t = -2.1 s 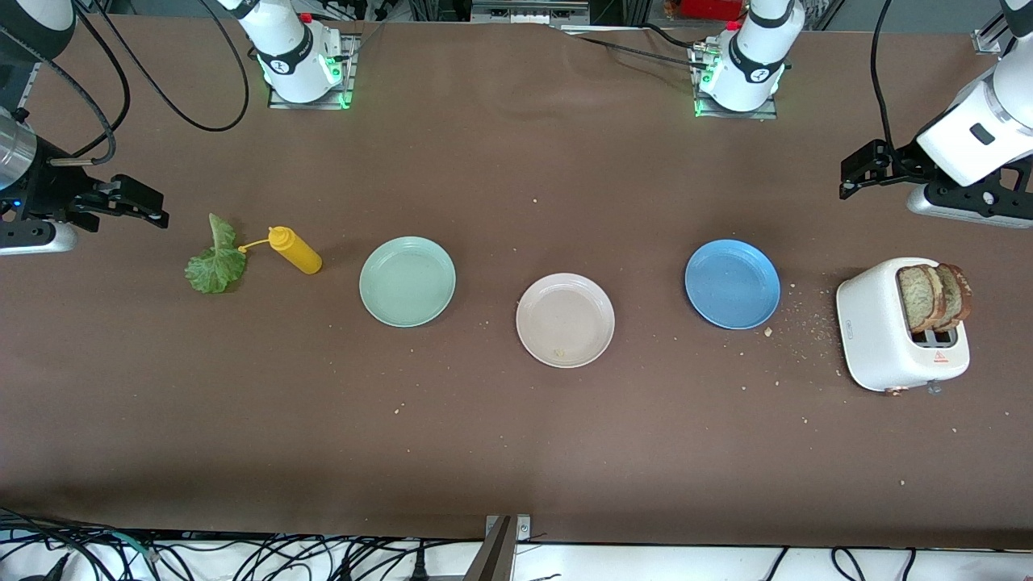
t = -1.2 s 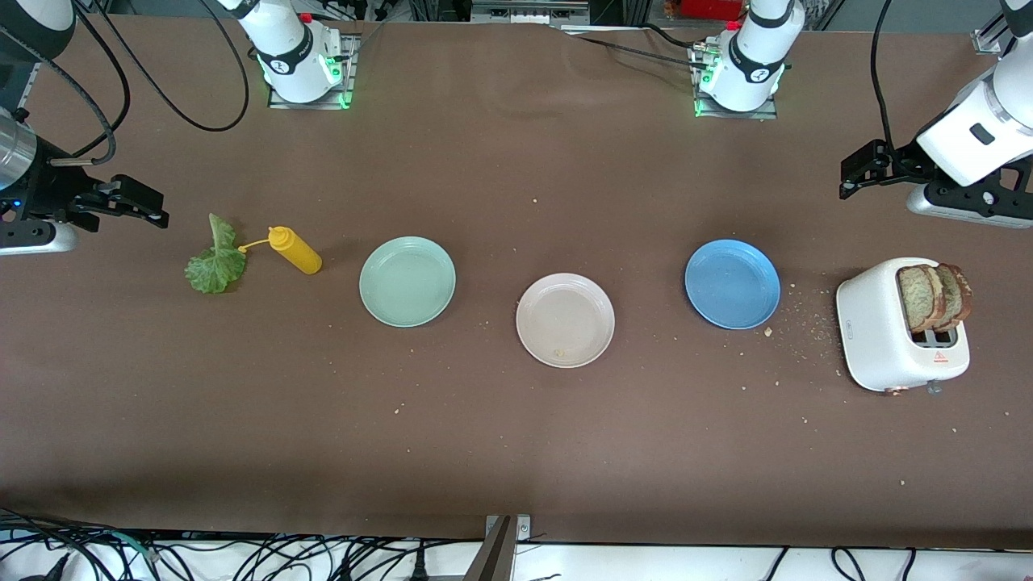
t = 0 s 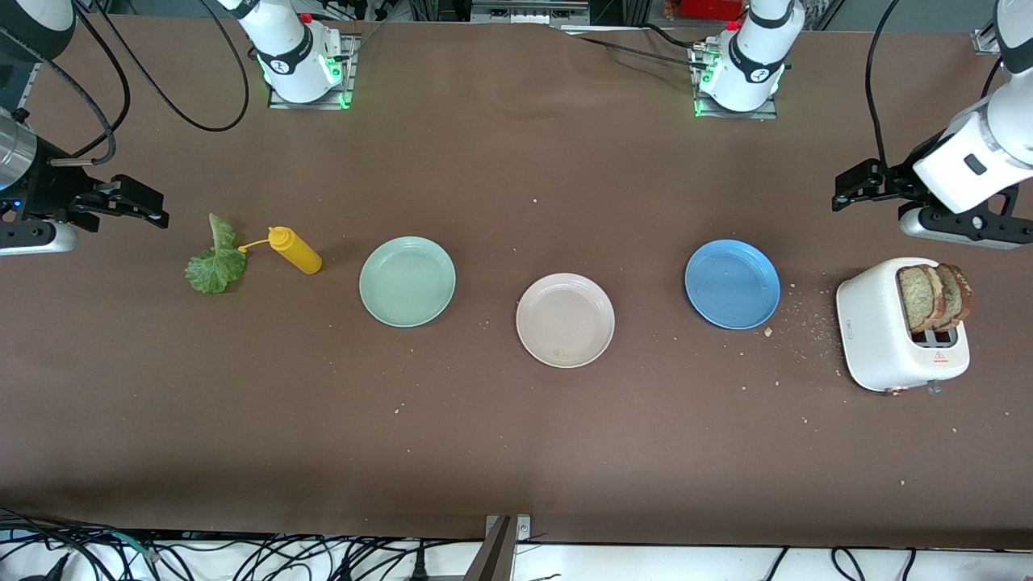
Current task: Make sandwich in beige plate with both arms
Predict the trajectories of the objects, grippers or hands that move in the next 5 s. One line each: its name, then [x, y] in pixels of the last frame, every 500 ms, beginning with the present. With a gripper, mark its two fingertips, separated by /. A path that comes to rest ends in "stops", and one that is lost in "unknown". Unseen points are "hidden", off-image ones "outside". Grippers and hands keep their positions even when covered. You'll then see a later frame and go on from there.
bread slice: [918, 300] [918, 300] [918, 300] [918, 300] [918, 300] [918, 300] [918, 300] [921, 300] [909, 305] [834, 308] [719, 304]
robot's left gripper: [836, 204]/[897, 214] [829, 220]/[888, 230] [862, 269]/[924, 273] [897, 300]/[957, 303] [898, 300]/[955, 302] [900, 297]/[938, 298] [915, 298]/[922, 298] [913, 299]/[918, 299] [949, 284]/[955, 284] [822, 287]/[827, 289] [663, 271]/[667, 273]

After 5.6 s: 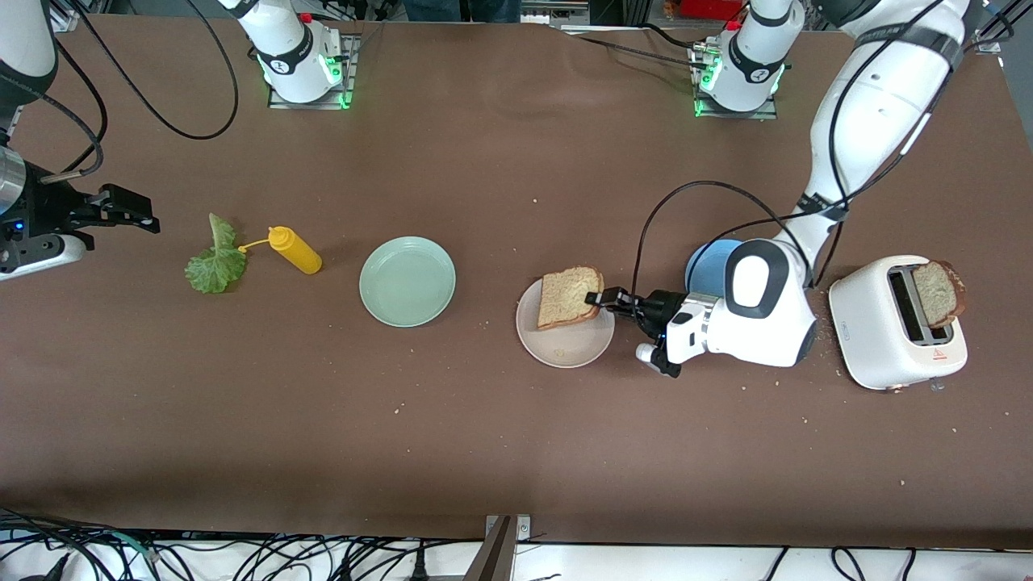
bread slice: [570, 299] [563, 308] [556, 318] [558, 324] stops
yellow mustard bottle: [294, 250] [294, 250] [294, 250] [294, 250] [294, 250] [294, 250] [294, 250] [294, 250] [298, 254] [316, 271] [357, 299]
robot's left gripper: [587, 297]/[589, 299] [574, 314]/[575, 316] [568, 312]/[573, 322] [585, 310]/[598, 334] [609, 312]/[627, 340] [651, 282]/[687, 312] [723, 244]/[781, 266] [790, 222]/[857, 235] [788, 216]/[851, 226] [795, 195]/[857, 204] [775, 187]/[838, 197]
robot's right gripper: [95, 243]/[155, 227] [132, 262]/[174, 234] [161, 274]/[191, 236] [185, 275]/[204, 235] [224, 273]/[228, 231] [253, 274]/[251, 232] [285, 276]/[280, 235] [299, 272]/[291, 231] [310, 267]/[303, 235] [322, 280]/[319, 264] [356, 305]/[355, 298]

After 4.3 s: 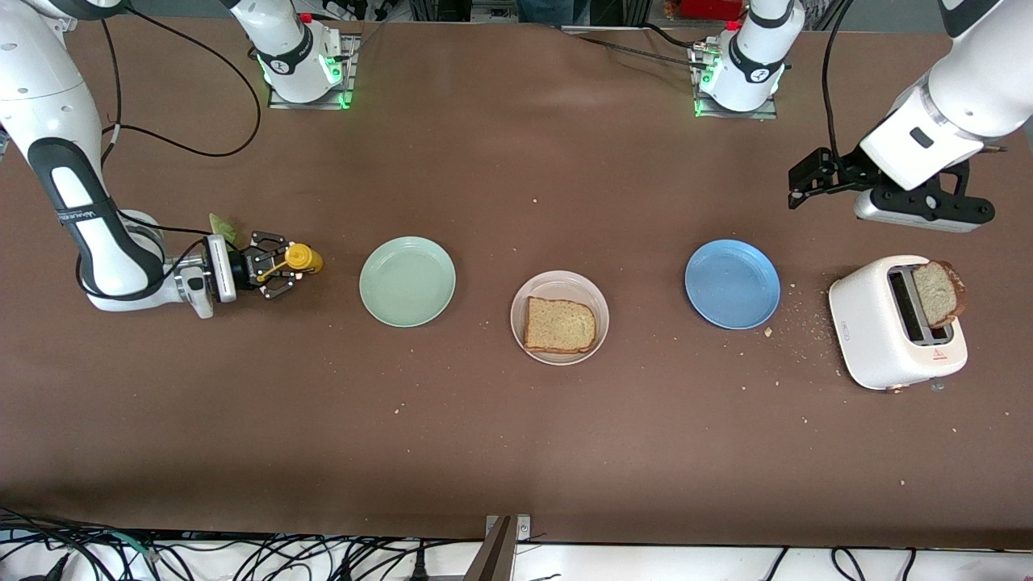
yellow mustard bottle: [302, 258] [333, 285] [381, 311] [430, 323] [459, 325] [465, 313] [472, 301] [476, 295] [436, 313] [390, 319] [336, 296]
robot's right gripper: [313, 267]/[309, 248] [337, 291]/[336, 280] [373, 320]/[373, 313] [416, 333]/[416, 326] [436, 337]/[437, 331] [454, 312]/[454, 306] [462, 292]/[462, 288] [461, 300]/[461, 295] [411, 318]/[412, 312] [356, 320]/[358, 312] [313, 295]/[312, 287]

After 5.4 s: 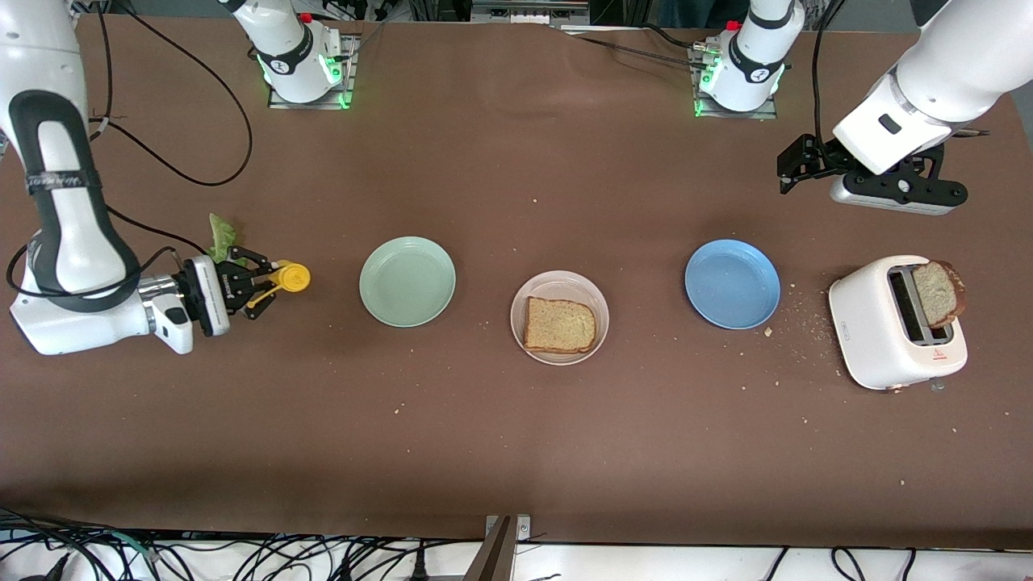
yellow mustard bottle: [290, 278] [288, 264] [300, 260] [299, 255] stops
robot's right gripper: [293, 274]/[292, 267] [294, 262]/[292, 256] [311, 261]/[309, 255] [314, 263]/[308, 250] [298, 280]/[284, 241] [232, 292]/[223, 252] [138, 288]/[149, 244] [86, 269]/[130, 236] [138, 265]/[186, 245] [184, 267]/[225, 252] [200, 268]/[237, 255]

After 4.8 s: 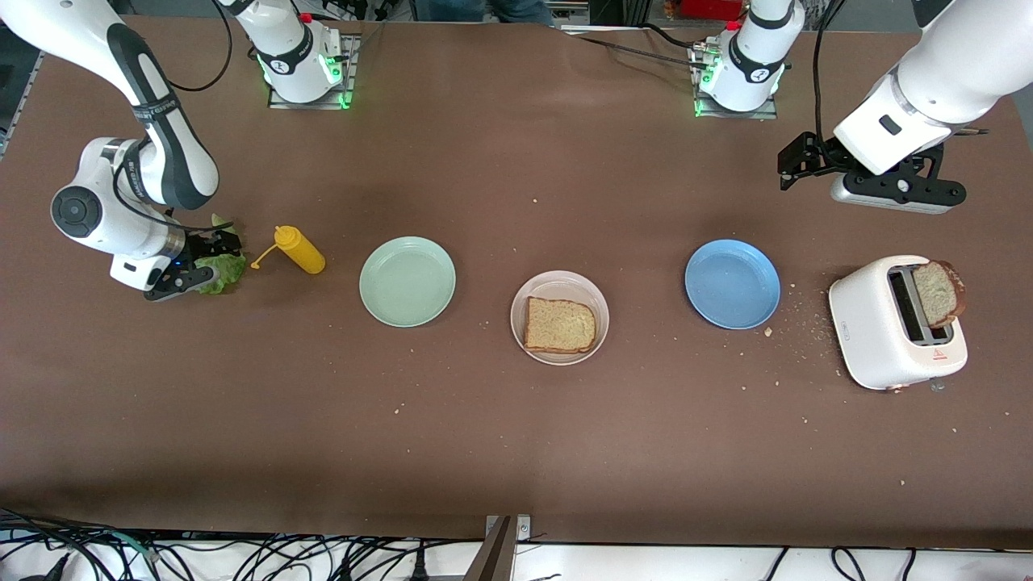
green lettuce leaf: [216, 260] [217, 259] [221, 258] [210, 263] [198, 270] [281, 274] [423, 281] [500, 304] [521, 322] [541, 321] [541, 327]
robot's right gripper: [194, 268]/[233, 253] [208, 267]/[235, 257] [225, 260]/[226, 259] [201, 267]/[202, 267] [189, 270]/[190, 269] [267, 261]/[268, 261] [425, 267]/[426, 266] [507, 289]/[508, 288] [515, 312]/[516, 312] [542, 309]/[543, 309] [538, 320]/[539, 319]

